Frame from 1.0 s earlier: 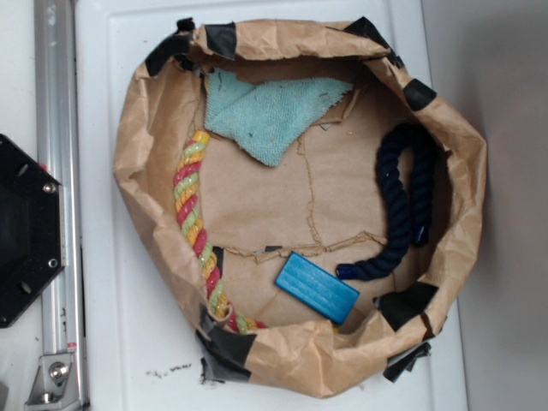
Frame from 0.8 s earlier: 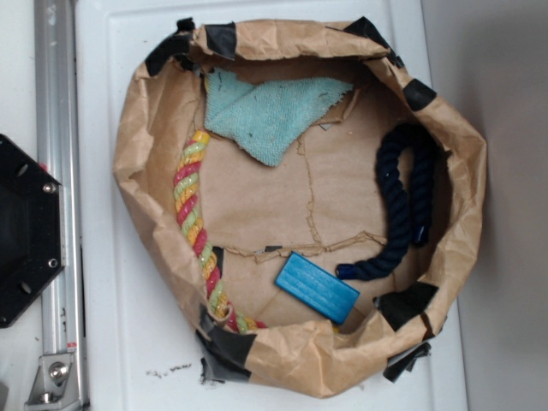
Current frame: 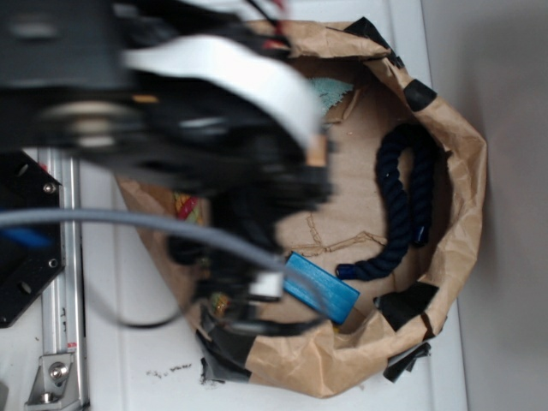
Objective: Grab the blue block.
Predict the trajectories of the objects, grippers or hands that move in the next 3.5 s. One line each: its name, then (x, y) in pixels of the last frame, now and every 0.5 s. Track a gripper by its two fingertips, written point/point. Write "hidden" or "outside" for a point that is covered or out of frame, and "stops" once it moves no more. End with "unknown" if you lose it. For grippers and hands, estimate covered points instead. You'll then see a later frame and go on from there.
blue rectangular block: (317, 288) (317, 288) (317, 288) (329, 292) (344, 264) (355, 195) (347, 175) (337, 168)
dark navy rope: (400, 201) (400, 201) (400, 201) (400, 201) (402, 197) (407, 186) stops
robot's right gripper: (278, 162)/(266, 276) (353, 201)/(333, 294) (326, 232)/(296, 310) (335, 259)/(302, 327) (350, 234)/(333, 292) (342, 163)/(338, 230) (274, 103)/(279, 181) (286, 132)/(294, 212)

